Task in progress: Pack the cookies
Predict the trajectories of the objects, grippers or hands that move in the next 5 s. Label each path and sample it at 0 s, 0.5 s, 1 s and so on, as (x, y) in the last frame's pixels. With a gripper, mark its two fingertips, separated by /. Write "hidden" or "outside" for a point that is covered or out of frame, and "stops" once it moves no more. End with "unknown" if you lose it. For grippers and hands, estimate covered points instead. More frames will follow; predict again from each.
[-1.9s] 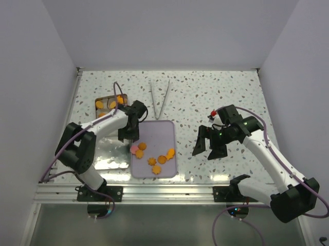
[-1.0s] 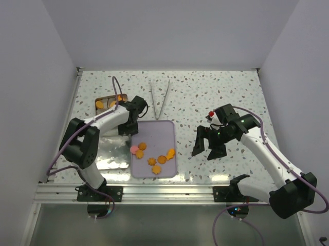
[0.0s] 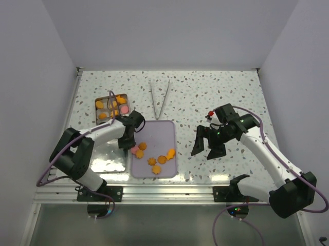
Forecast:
pink tin lid with rabbit picture: (109, 156) (108, 158) (119, 121) (137, 94) (142, 85) (148, 85) (150, 85) (148, 92) (141, 98) (124, 100) (120, 99)
robot's left gripper: (124, 148)/(128, 148) (125, 149)/(125, 149) (127, 115)/(127, 115) (131, 94)/(131, 94) (131, 91)/(131, 91) (135, 89)/(135, 89) (131, 79)/(130, 82) (119, 95)/(129, 86) (94, 110)/(107, 102) (86, 120)/(98, 112) (85, 118)/(95, 111)
robot's right gripper: (192, 154)/(207, 158) (192, 153)/(207, 157) (174, 119)/(182, 127) (159, 69)/(156, 80) (167, 61)/(155, 69) (163, 65)/(154, 68) (165, 67)/(163, 68) (157, 73)/(156, 74) (146, 85)/(146, 87) (128, 92)/(129, 93) (129, 92)/(129, 93)

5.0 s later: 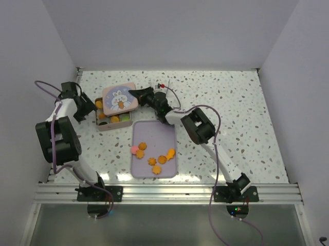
pink tin lid with rabbit picture: (120, 99) (117, 105) (117, 107) (118, 107) (120, 106) (121, 103) (121, 101) (120, 103) (119, 106) (118, 109) (118, 111)
robot's left gripper: (85, 118)/(95, 111) (84, 122)/(89, 118) (92, 124)/(95, 120) (93, 123)/(97, 120) (94, 123)/(97, 120) (94, 123)/(97, 120) (95, 123)/(98, 120) (95, 123)/(98, 120) (95, 123)/(98, 120) (95, 123)/(97, 121) (96, 118)/(98, 116)
robot's right gripper: (129, 92)/(129, 93) (126, 98)/(127, 99) (125, 96)/(126, 103) (124, 99)/(129, 107) (125, 100)/(132, 108) (132, 105)/(140, 112) (131, 107)/(136, 111) (131, 109)/(134, 112) (130, 114)/(135, 118) (129, 118)/(134, 122) (124, 124)/(132, 129)

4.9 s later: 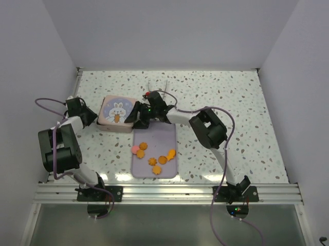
pink tin lid with rabbit picture: (118, 111) (118, 114) (121, 116) stops
square tin filled with cookies: (116, 115) (117, 118) (120, 119) stops
robot's left gripper: (96, 119)/(98, 116) (98, 117)/(100, 114) (99, 122)/(102, 119) (99, 123)/(102, 121) (99, 124)/(100, 123) (99, 125)/(99, 125) (102, 124)/(102, 124) (103, 120)/(103, 120) stops
robot's right gripper: (125, 123)/(132, 128) (119, 129)/(130, 135) (125, 128)/(137, 134) (137, 120)/(148, 126) (141, 115)/(142, 116) (142, 117)/(142, 117) (142, 118)/(142, 118) (138, 123)/(138, 123) (138, 122)/(138, 122) (147, 106)/(147, 106) (145, 99)/(145, 99)

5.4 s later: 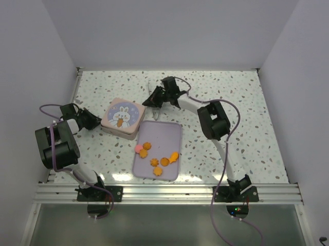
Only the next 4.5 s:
robot's left gripper: (103, 121)/(103, 121) (103, 121)/(103, 121) (90, 123)/(90, 123) (97, 109)/(97, 109) (112, 108)/(112, 108) (114, 114)/(114, 114) (113, 119)/(113, 119) (110, 112)/(110, 112) (106, 108)/(106, 108) (97, 117)/(108, 110)
robot's right gripper: (143, 105)/(143, 105) (142, 110)/(142, 110) (145, 105)/(145, 105) (135, 102)/(135, 103) (127, 121)/(127, 122) (127, 127)/(127, 127) (127, 129)/(127, 129) (117, 117)/(125, 123) (115, 109)/(126, 115) (164, 126)/(175, 119)

